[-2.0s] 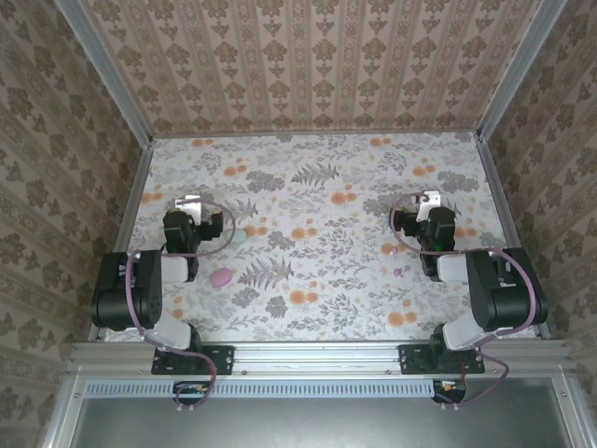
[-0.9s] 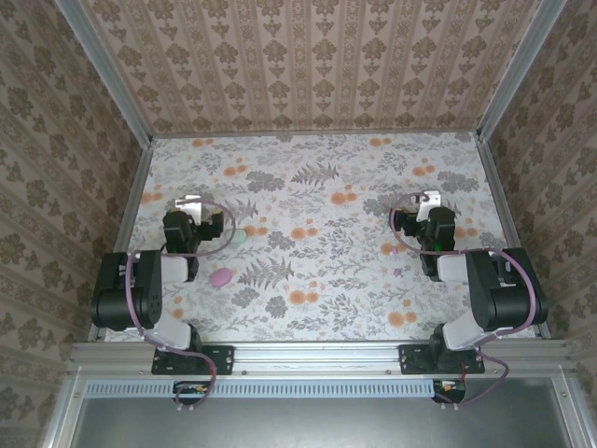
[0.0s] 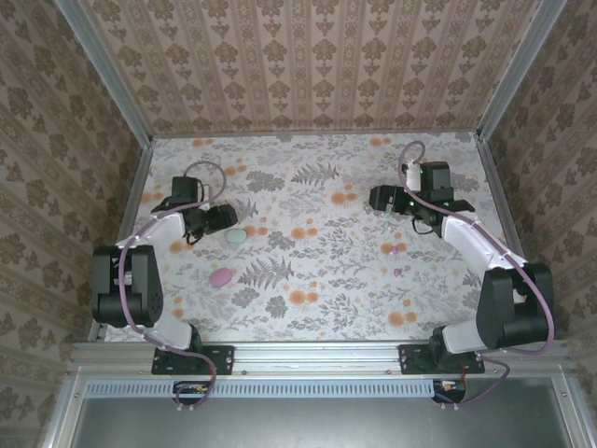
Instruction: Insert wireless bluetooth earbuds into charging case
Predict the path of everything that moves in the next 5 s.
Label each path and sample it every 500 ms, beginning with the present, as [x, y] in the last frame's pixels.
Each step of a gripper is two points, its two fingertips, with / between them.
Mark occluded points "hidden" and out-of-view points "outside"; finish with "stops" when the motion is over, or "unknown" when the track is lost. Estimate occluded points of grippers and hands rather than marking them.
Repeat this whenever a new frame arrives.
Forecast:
mint green charging case: [235, 236] [235, 236] [243, 238] [254, 243] [254, 243] [254, 243] [260, 245] [276, 252] [290, 258] [292, 255] [299, 193]
robot's left gripper: [212, 226]/[233, 218] [226, 229]/[244, 221] [236, 232]/[253, 225] [252, 230]/[269, 223] [202, 212]/[218, 200] [182, 222]/[198, 208] [184, 226]/[199, 211] [186, 227]/[202, 213] [188, 227]/[204, 213] [221, 222]/[235, 210] [276, 186]/[287, 179]
robot's right gripper: [372, 194]/[400, 196] [364, 197]/[392, 198] [365, 198]/[393, 199] [334, 217]/[354, 209] [266, 260]/[284, 241] [247, 249]/[264, 231] [256, 249]/[264, 238] [286, 266]/[289, 252] [287, 270]/[289, 253] [289, 258]/[292, 247] [297, 203]/[303, 191]

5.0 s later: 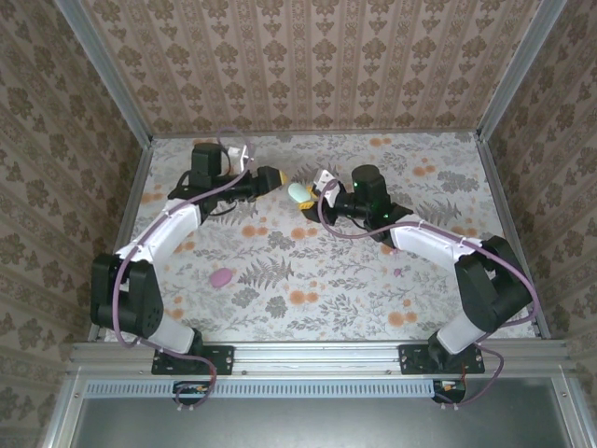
mint green charging case: [299, 193] [299, 193] [301, 189] [300, 183] [299, 174] [298, 171] [298, 170] [298, 170] [298, 169] [298, 169] [302, 168]
robot's left gripper: [276, 186]/[287, 179] [291, 193]/[299, 188] [296, 190]/[300, 188] [296, 182]/[298, 177] [294, 173]/[296, 169] [293, 172]/[295, 167] [293, 171]/[295, 167] [293, 171]/[294, 166] [292, 171]/[294, 167] [292, 171]/[294, 166] [275, 167]/[285, 164]
robot's right gripper: [297, 203]/[303, 191] [297, 202]/[302, 190] [297, 200]/[304, 186] [314, 193]/[325, 174] [303, 183]/[312, 163] [296, 178]/[302, 161] [296, 179]/[302, 161] [296, 179]/[302, 162] [297, 178]/[303, 161] [298, 176]/[302, 164] [306, 170]/[309, 160]

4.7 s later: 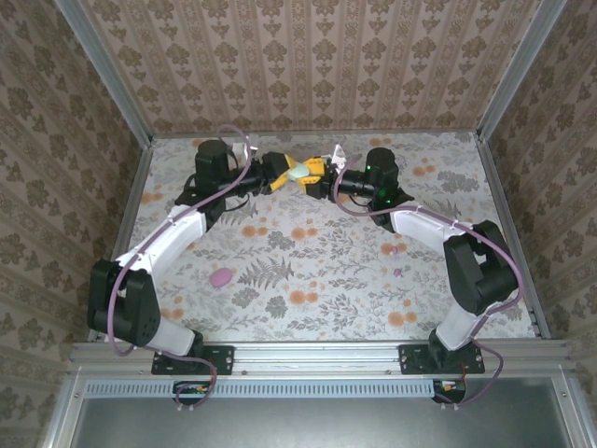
mint green charging case: [298, 172] [305, 164] [310, 162] [311, 165] [307, 171] [304, 173] stops
robot's left gripper: [290, 174]/[296, 163] [268, 165]/[281, 171] [274, 174]/[284, 188] [280, 172]/[288, 190] [285, 164]/[291, 184] [298, 171]/[302, 189] [300, 171]/[303, 187] [300, 172]/[303, 187] [300, 171]/[303, 187] [302, 173]/[304, 189] [305, 176]/[307, 190]
robot's right gripper: [298, 178]/[302, 166] [311, 165]/[314, 156] [314, 166]/[316, 157] [315, 172]/[316, 162] [311, 176]/[311, 166] [308, 181]/[308, 169] stops

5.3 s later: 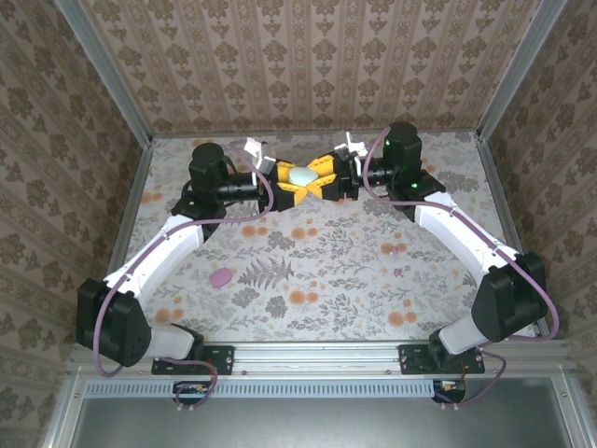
robot's right gripper: [308, 184]/[307, 172] [309, 185]/[308, 173] [310, 185]/[309, 173] [310, 186]/[309, 172] [310, 185]/[310, 170] [311, 184]/[311, 170] [312, 178]/[314, 162] [313, 167]/[320, 152] [326, 154]/[336, 142] [388, 186]/[398, 191] [388, 214]/[397, 219]

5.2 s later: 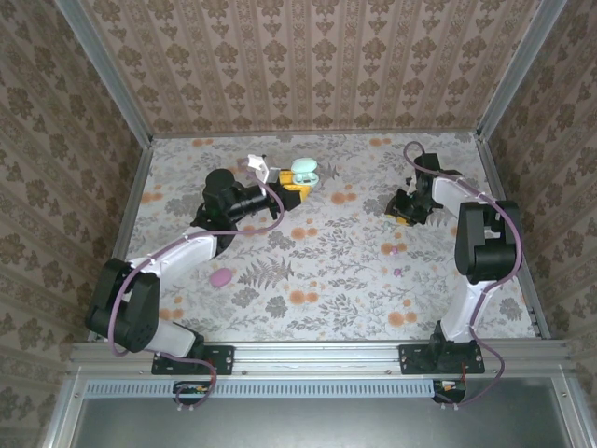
mint green earbud: [387, 217] [387, 217] [387, 216] [386, 216] [385, 216] [384, 216] [383, 216] [381, 216] [379, 213] [376, 209] [375, 207]
robot's right gripper: [388, 214]/[396, 219] [381, 216]/[390, 219] [381, 218]/[390, 220] [384, 213]/[393, 216] [385, 210]/[392, 214] [382, 210]/[389, 214] [377, 211]/[384, 214] [375, 213]/[382, 216] [374, 212]/[380, 215] [372, 211]/[379, 212] [366, 184]/[373, 186]

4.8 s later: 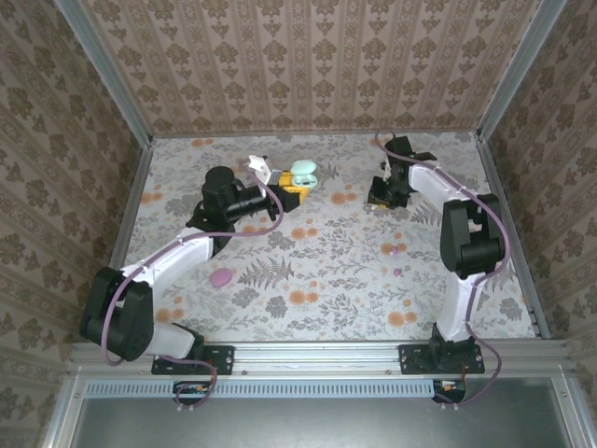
robot's left gripper: [303, 180]/[308, 188] [308, 182]/[314, 190] [312, 181]/[317, 189] [312, 180]/[318, 188] [312, 178]/[318, 187] stops
robot's right gripper: [371, 202]/[378, 203] [357, 178]/[364, 179] [332, 169]/[339, 171] [315, 172]/[322, 173] [309, 174]/[317, 175] [307, 174]/[314, 175] stops

